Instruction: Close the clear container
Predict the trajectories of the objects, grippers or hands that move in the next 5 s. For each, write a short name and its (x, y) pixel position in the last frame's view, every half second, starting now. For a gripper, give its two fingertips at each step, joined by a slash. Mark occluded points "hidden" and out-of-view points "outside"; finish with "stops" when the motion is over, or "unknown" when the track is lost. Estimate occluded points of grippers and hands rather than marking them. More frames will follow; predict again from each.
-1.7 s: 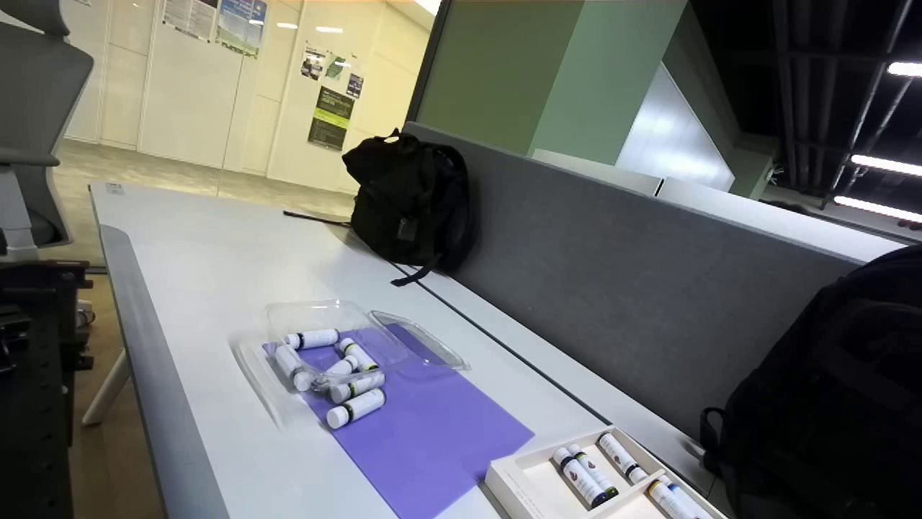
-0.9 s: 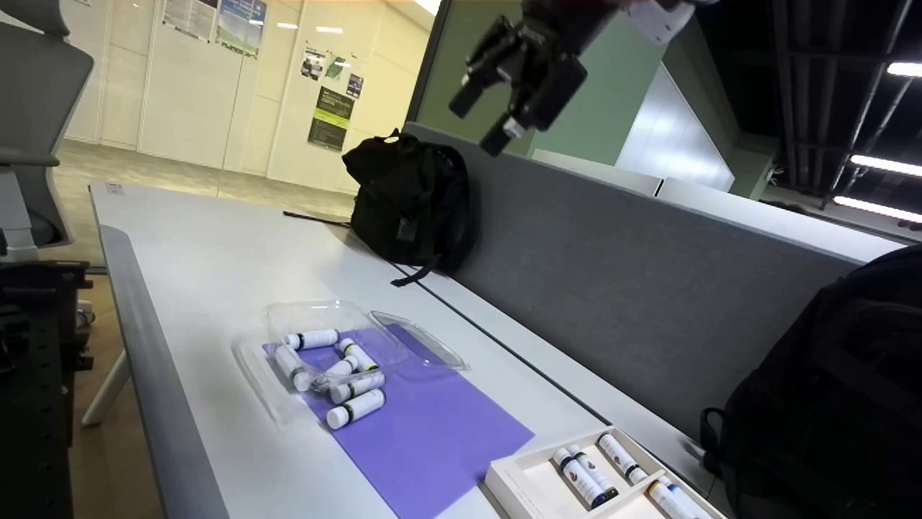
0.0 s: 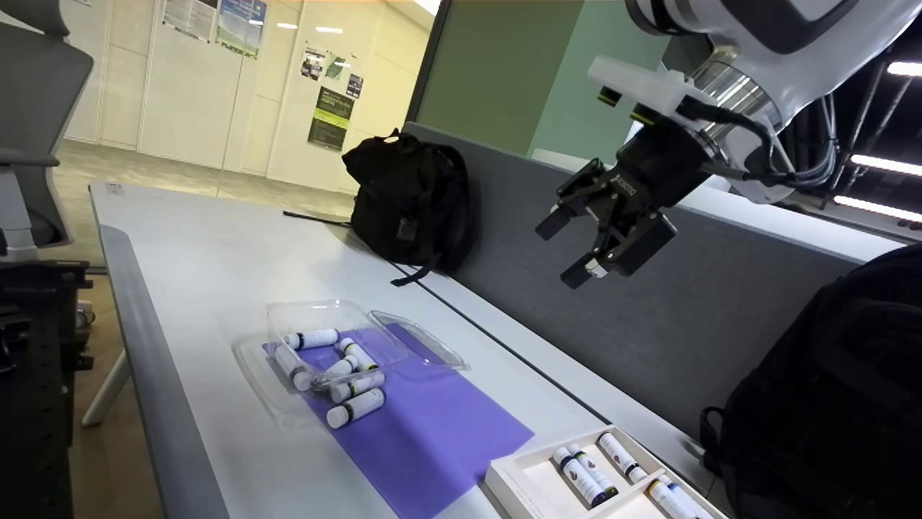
gripper: (567, 285)/(542, 240) (547, 317)/(524, 263) (479, 354)/(472, 299) (474, 375)/(465, 324) (469, 388)/(460, 337) (464, 398)/(455, 346) (461, 396)/(457, 344) (457, 384)/(458, 335) (456, 379)/(460, 334) stops

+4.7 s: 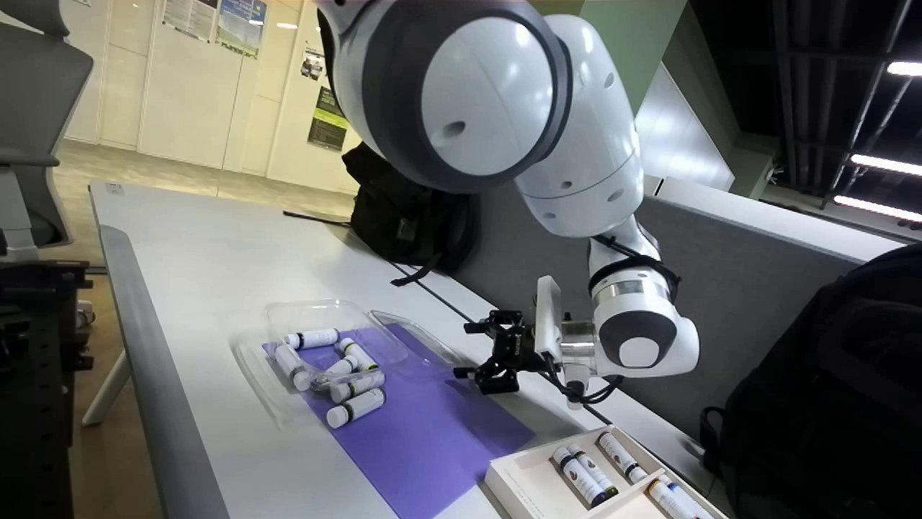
clear plastic container lid: (418, 343) (418, 343) (415, 342) (415, 342) (415, 342) (414, 340) (413, 339) (413, 338) (417, 333) (422, 314) (424, 292)
gripper: (454, 375)/(463, 333) (448, 373)/(458, 331) (433, 369)/(440, 322) (431, 382)/(434, 331) (432, 382)/(434, 332) (434, 388)/(433, 336) (431, 375)/(431, 324) (430, 369)/(428, 319) (436, 360)/(436, 310) (440, 332)/(450, 283) (435, 298)/(456, 251)

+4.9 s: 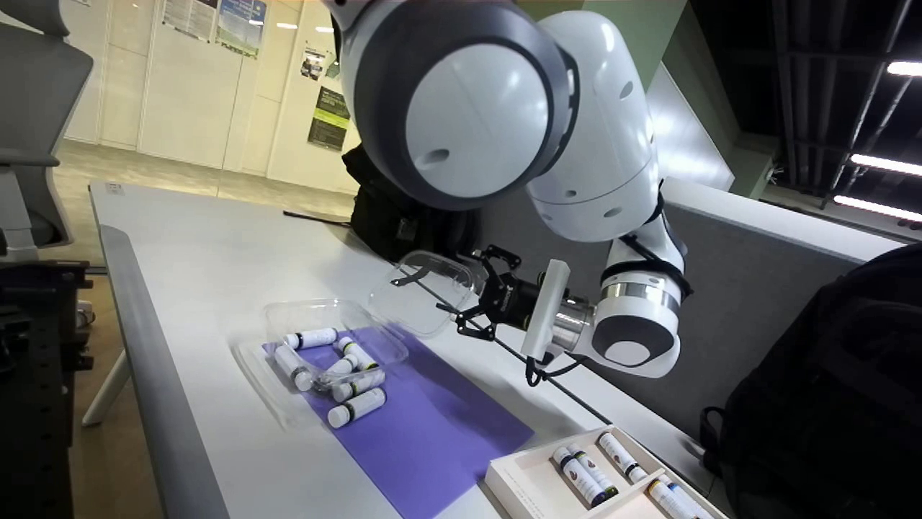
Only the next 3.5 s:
clear plastic container lid: (426, 294) (417, 287) (408, 280) (374, 307) (340, 334) stops
gripper: (436, 307)/(455, 259) (432, 289)/(456, 245) (411, 289)/(437, 251) (373, 290)/(399, 255) (354, 239)/(370, 207) (346, 208)/(337, 177) (387, 212)/(347, 188) (419, 217)/(368, 199)

